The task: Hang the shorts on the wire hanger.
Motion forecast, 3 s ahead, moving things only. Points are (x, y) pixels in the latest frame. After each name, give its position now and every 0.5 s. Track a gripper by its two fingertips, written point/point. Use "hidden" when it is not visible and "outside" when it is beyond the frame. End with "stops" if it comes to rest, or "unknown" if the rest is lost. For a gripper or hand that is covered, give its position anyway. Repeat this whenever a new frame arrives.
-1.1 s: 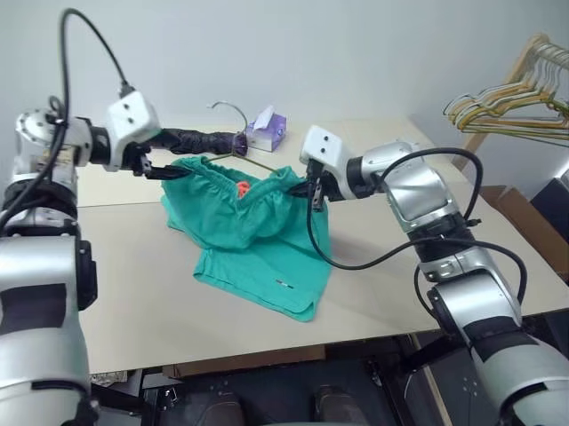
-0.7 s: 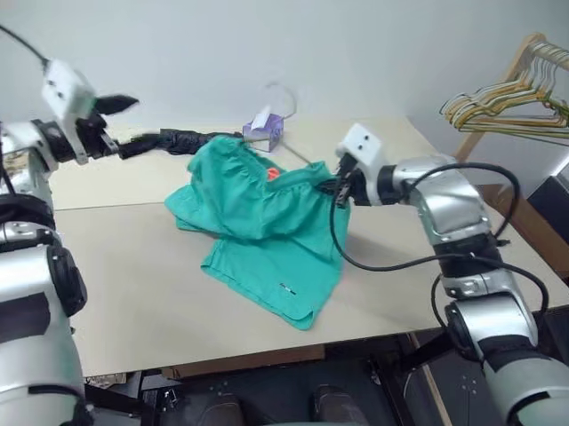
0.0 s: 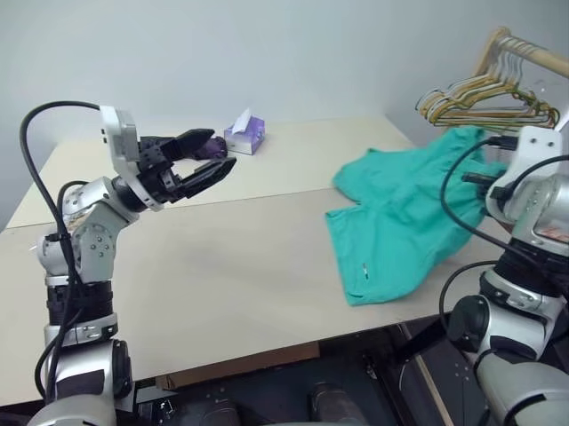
teal green shorts: (409, 213) (476, 228) (485, 228) (485, 234) (485, 234) (492, 245) (501, 258)
left gripper: (214, 132)/(236, 160) (226, 135)/(248, 165) (221, 125)/(242, 159) (209, 99)/(219, 143) (216, 113)/(229, 155) (218, 143)/(236, 180) (212, 172)/(235, 202)
right gripper: (462, 178)/(464, 175) outside outside outside outside outside (409, 162)/(436, 149)

